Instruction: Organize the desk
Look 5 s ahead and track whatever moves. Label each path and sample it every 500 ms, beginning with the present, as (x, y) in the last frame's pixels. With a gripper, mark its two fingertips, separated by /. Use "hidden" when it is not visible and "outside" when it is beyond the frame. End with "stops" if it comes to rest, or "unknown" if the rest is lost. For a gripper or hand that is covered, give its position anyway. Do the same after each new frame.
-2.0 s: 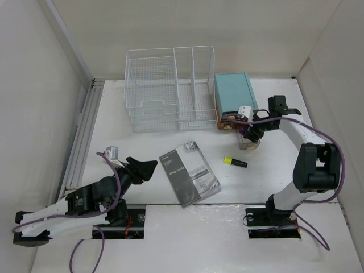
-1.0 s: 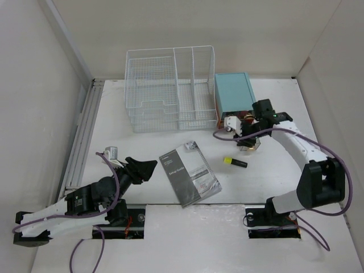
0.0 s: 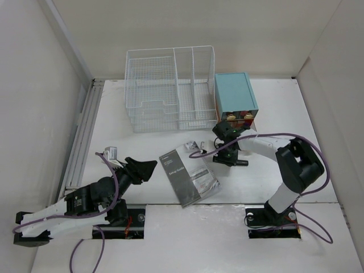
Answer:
yellow-capped highlighter: (236, 162) (233, 159) (248, 122) (250, 129) (250, 135) (247, 136) (245, 136) hidden hidden hidden hidden
small clear drawer with gold knob: (248, 139) (248, 139) (248, 139) (248, 139) (248, 139) (248, 139) (248, 139) (248, 138) (245, 129) stops
robot's right gripper: (229, 165)/(229, 160) (226, 160)/(227, 156) (241, 120)/(244, 116) (243, 128)/(246, 124) (243, 131)/(246, 127) (244, 131)/(248, 126) (244, 142)/(244, 142) (252, 152)/(252, 152) (250, 133)/(250, 133) (253, 126)/(253, 126) (252, 129)/(252, 129)

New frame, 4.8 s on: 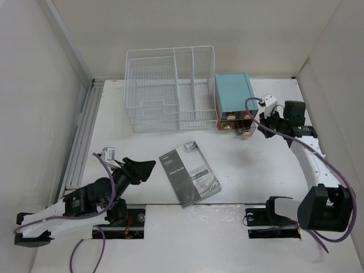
grey and white setup guide booklet: (190, 173) (190, 173) (190, 173) (190, 173) (190, 173) (190, 173) (190, 173) (190, 173) (190, 173) (193, 177) (197, 180)
robot's left gripper: (146, 162)/(154, 160) (145, 161)/(153, 160) (145, 161)/(153, 160) (146, 162)/(154, 160) (146, 162)/(154, 160) (147, 162)/(155, 161) (158, 172)/(169, 170) (164, 178)/(175, 176) (169, 180)/(180, 178) (171, 183)/(182, 181) (168, 181)/(179, 178)
robot's right gripper: (257, 127)/(257, 127) (247, 134)/(247, 134) (246, 137)/(246, 137) (246, 129)/(246, 129) (247, 126)/(247, 126) (247, 126)/(249, 124) (211, 129)/(218, 114) (199, 147)/(205, 135) (194, 153)/(199, 143) (193, 154)/(193, 153) (195, 157)/(195, 156)

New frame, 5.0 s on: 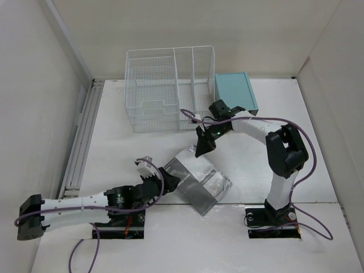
grey and white setup guide booklet: (197, 180) (200, 181) (201, 185) (201, 190) (201, 197) (201, 198) (197, 190) (194, 157) (197, 121) (206, 84) (200, 88)
robot's left gripper: (168, 181)/(179, 178) (166, 179)/(177, 176) (168, 173)/(177, 174) (174, 178)/(181, 181) (182, 180)/(187, 184) (189, 190)/(190, 192) (185, 185)/(186, 186) (178, 156)/(180, 156) (179, 123)/(181, 122) (189, 90)/(191, 88) (188, 93)/(191, 91)
robot's right gripper: (195, 156)/(195, 155) (198, 156)/(198, 155) (195, 165)/(195, 164) (196, 167)/(195, 166) (192, 177)/(192, 177) (194, 177)/(194, 176) (207, 168)/(198, 149) (227, 122)/(239, 103) (230, 129)/(242, 106) (227, 116)/(238, 93) (232, 119)/(240, 97)

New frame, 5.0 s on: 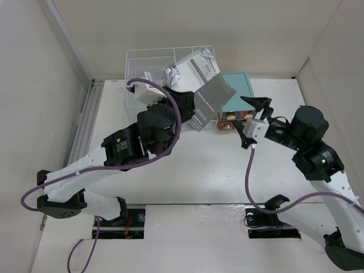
grey and white setup guide booklet: (200, 88) (206, 91) (215, 93) (219, 92) (220, 90) (217, 94) (202, 112) (196, 76) (193, 49) (199, 47) (204, 44)
robot's left gripper: (188, 93)/(191, 91) (191, 94)/(193, 92) (215, 100)/(218, 99) (207, 87)/(209, 86) (213, 90)/(215, 88) (213, 89)/(215, 88) (149, 71)/(159, 57) (126, 108)/(132, 101) (130, 131)/(138, 127) (133, 134)/(142, 130) (131, 136)/(140, 133)
robot's right gripper: (232, 119)/(240, 97) (229, 127)/(234, 106) (225, 122)/(233, 101) (227, 128)/(233, 107) (221, 110)/(229, 95) (225, 101)/(226, 100) (222, 110)/(223, 108) (212, 80)/(213, 78) (206, 56)/(207, 55) (210, 54)/(211, 53) (213, 50)/(214, 50)

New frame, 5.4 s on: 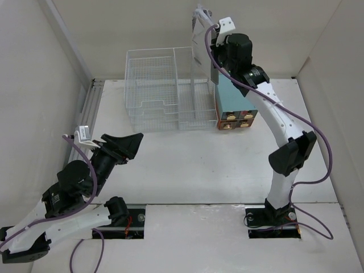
grey and white setup guide booklet: (205, 44) (205, 46) (212, 44) (211, 52) (206, 60) (202, 64) (201, 76) (202, 83) stops
robot's left gripper: (132, 137)/(142, 133) (134, 137)/(144, 133) (136, 137)/(147, 134) (139, 138)/(149, 135) (139, 138)/(149, 135) (139, 139)/(150, 136) (138, 139)/(148, 136) (139, 140)/(149, 136) (141, 140)/(151, 136) (144, 129)/(165, 131) (156, 111)/(183, 114)
robot's right gripper: (212, 52)/(214, 51) (212, 54)/(213, 53) (219, 52)/(221, 52) (221, 56)/(222, 56) (213, 64)/(214, 64) (204, 68)/(205, 68) (201, 82)/(202, 82) (202, 86)/(204, 86) (200, 85)/(217, 79) (230, 90)/(250, 78) (281, 98)/(311, 95)

